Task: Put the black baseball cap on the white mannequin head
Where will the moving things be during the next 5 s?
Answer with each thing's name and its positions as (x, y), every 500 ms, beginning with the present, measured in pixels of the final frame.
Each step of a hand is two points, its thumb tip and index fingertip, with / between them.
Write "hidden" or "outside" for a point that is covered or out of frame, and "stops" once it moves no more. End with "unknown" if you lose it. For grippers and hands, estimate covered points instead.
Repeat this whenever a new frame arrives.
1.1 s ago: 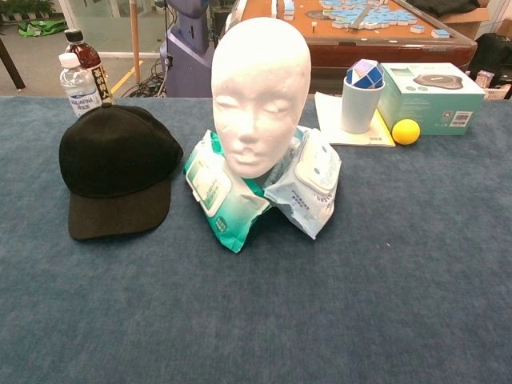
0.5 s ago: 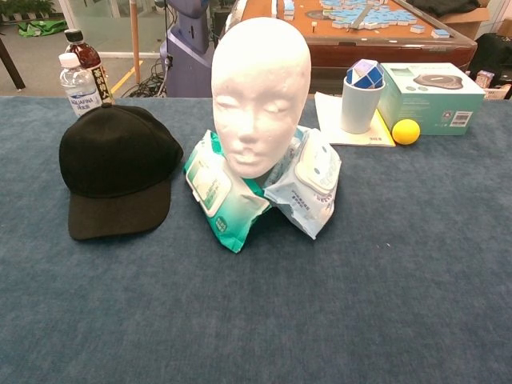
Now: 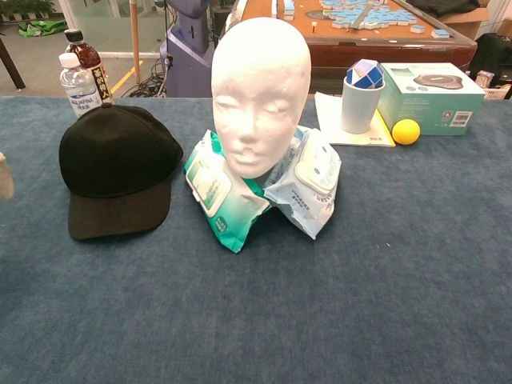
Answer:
black baseball cap: (119, 170) (119, 170) (119, 170) (119, 170) (119, 170) (121, 161) (122, 133) (122, 121) (122, 116) (122, 110) (114, 103)
five-fingered robot hand: (0, 242)/(6, 197) (68, 245)/(72, 210) (97, 247)/(99, 216) (105, 248)/(103, 220) (109, 247)/(104, 221) (106, 233)/(99, 206) (96, 192)/(92, 156) (96, 167)/(88, 130) (94, 159)/(86, 128) (89, 142)/(85, 124) (79, 115)/(76, 106)

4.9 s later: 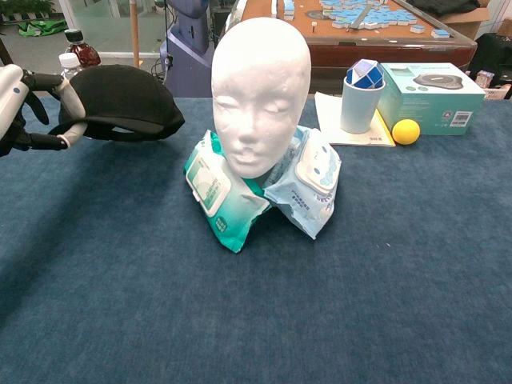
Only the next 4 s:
black baseball cap: (119, 105) (95, 97) (94, 46) (179, 15) (253, 16) (256, 69) stops
five-fingered robot hand: (84, 126)/(82, 117) (57, 74)/(52, 63) (41, 13)/(36, 10) (127, 0)/(123, 0) (213, 0)/(210, 0) (185, 94)/(215, 41) (109, 123)/(130, 21) outside outside

